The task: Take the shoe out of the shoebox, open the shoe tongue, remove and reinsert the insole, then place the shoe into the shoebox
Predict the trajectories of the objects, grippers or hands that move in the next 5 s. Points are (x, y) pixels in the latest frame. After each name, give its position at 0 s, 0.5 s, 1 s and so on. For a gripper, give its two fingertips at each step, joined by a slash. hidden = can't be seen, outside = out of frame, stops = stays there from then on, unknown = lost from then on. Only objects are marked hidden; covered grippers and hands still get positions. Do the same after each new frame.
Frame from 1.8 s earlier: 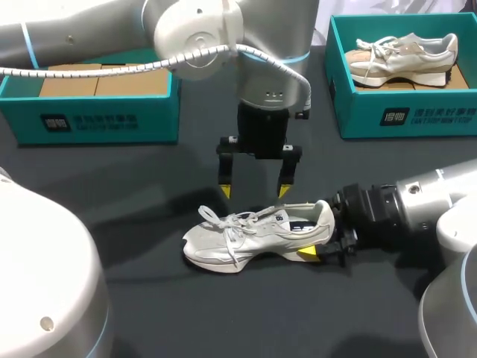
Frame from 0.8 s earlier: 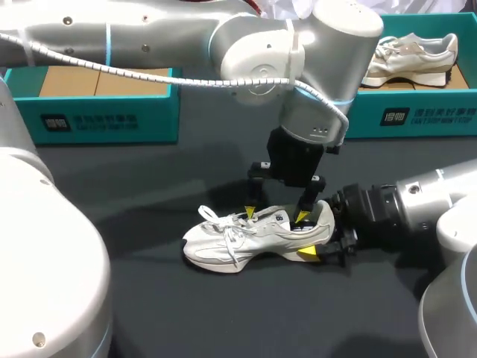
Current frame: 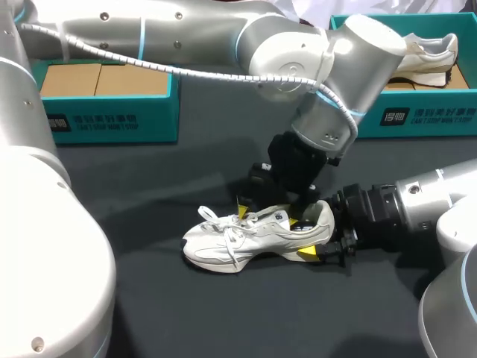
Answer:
robot's left gripper: (242, 217)/(279, 226) (247, 216)/(271, 222) (253, 213)/(259, 214) (238, 212)/(240, 212) (209, 216)/(211, 216) (199, 231)/(201, 231) (184, 234)/(203, 230) (186, 217)/(207, 213) (203, 194)/(229, 195) (235, 188)/(235, 188) (249, 192)/(249, 192)

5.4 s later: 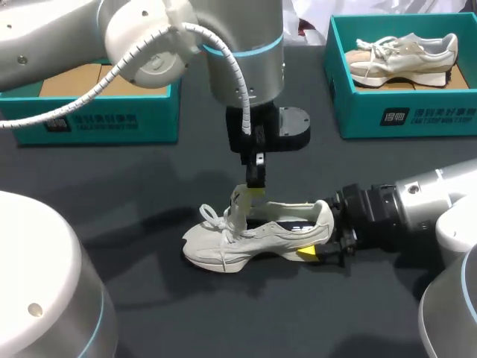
blue insole: (261, 237) (261, 237) (261, 237) (261, 237) (261, 237) hidden hidden hidden (261, 232) (261, 227) (262, 220)
robot's left gripper: (259, 194)/(259, 194) (271, 208)/(271, 208) (284, 214)/(284, 214) (282, 223)/(282, 223) (279, 232)/(279, 232) (269, 241)/(269, 245) (270, 235)/(271, 251) (271, 232)/(272, 241) (269, 233)/(269, 235) (263, 225)/(263, 226) (265, 213)/(265, 213)

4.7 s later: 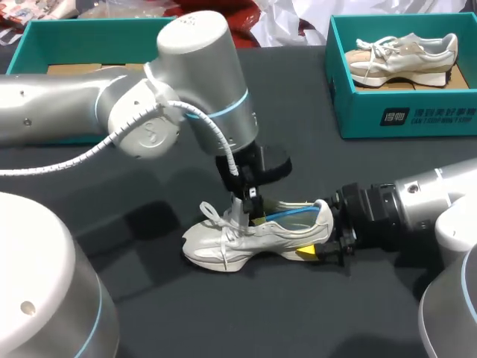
blue insole: (261, 225) (263, 216) (264, 210) (279, 210) (279, 214) (280, 214) (280, 214) (280, 213) (281, 211) (286, 196) (301, 166)
robot's left gripper: (261, 223)/(261, 224) (270, 209)/(270, 210) (266, 205)/(266, 206) (288, 203)/(288, 204) (290, 195)/(296, 211) (290, 196)/(298, 213) (299, 198)/(308, 217) (307, 196)/(314, 211) (310, 200)/(311, 203) (317, 180)/(318, 182) (334, 160)/(334, 162)

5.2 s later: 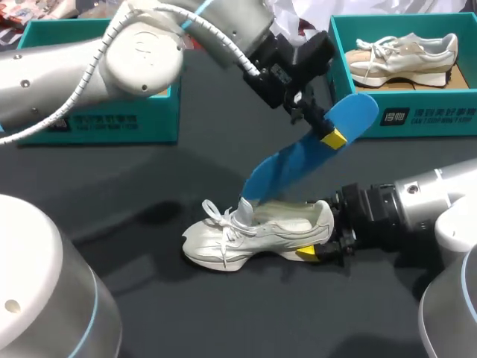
blue insole: (307, 152) (295, 149) (301, 125) (307, 105) (298, 104) (283, 108) (274, 114) (261, 129) (253, 133) stops
robot's left gripper: (341, 144)/(341, 145) (323, 142)/(323, 144) (346, 94)/(346, 96) (335, 89)/(335, 91) (326, 77)/(326, 79) (310, 75)/(310, 77) (299, 87)/(299, 89) (281, 99)/(281, 100) (273, 104)/(273, 105) stops
robot's right gripper: (298, 253)/(294, 221) (298, 253)/(294, 221) (298, 253)/(294, 221) (298, 253)/(294, 221) (298, 253)/(294, 221) (298, 253)/(294, 221) (298, 253)/(294, 221) (298, 253)/(294, 221) (298, 255)/(295, 220) (305, 255)/(302, 220) (318, 251)/(315, 217)

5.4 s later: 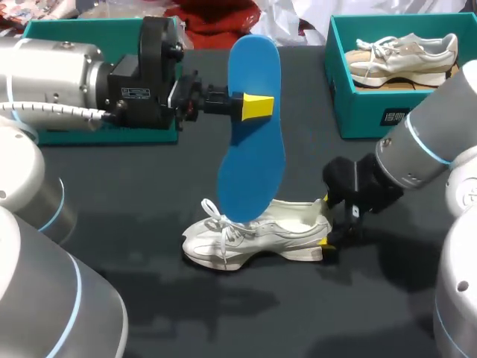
white sneaker: (257, 235) (257, 235) (256, 235) (257, 235) (257, 235) (257, 235) (257, 235) (257, 234) (255, 227) (259, 225) (260, 223)
robot's right gripper: (321, 247)/(322, 213) (322, 248)/(324, 213) (317, 247)/(318, 211) (314, 242)/(313, 205) (296, 226)/(293, 189) (285, 226)/(284, 190) (276, 229)/(273, 194) (269, 224)/(268, 209) (273, 220)/(273, 219) (276, 215)/(277, 213) (275, 216)/(276, 215)

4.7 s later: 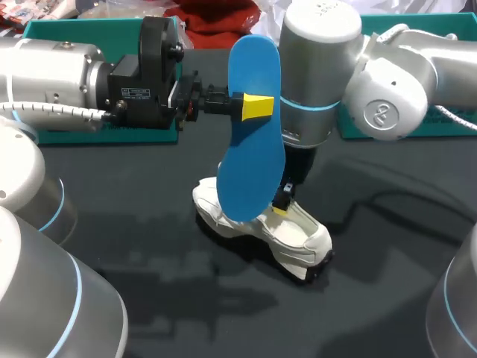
white sneaker: (262, 225) (259, 222) (256, 219) (258, 217) (262, 212) stops
robot's right gripper: (279, 215)/(280, 214) (274, 219)/(275, 218) (268, 214)/(270, 214) (269, 216)/(271, 216) (272, 214)/(273, 214) (271, 215)/(273, 215) (264, 208)/(286, 208) (274, 201)/(310, 204) (309, 163)/(333, 176) (328, 135)/(339, 159) (327, 119)/(335, 149)

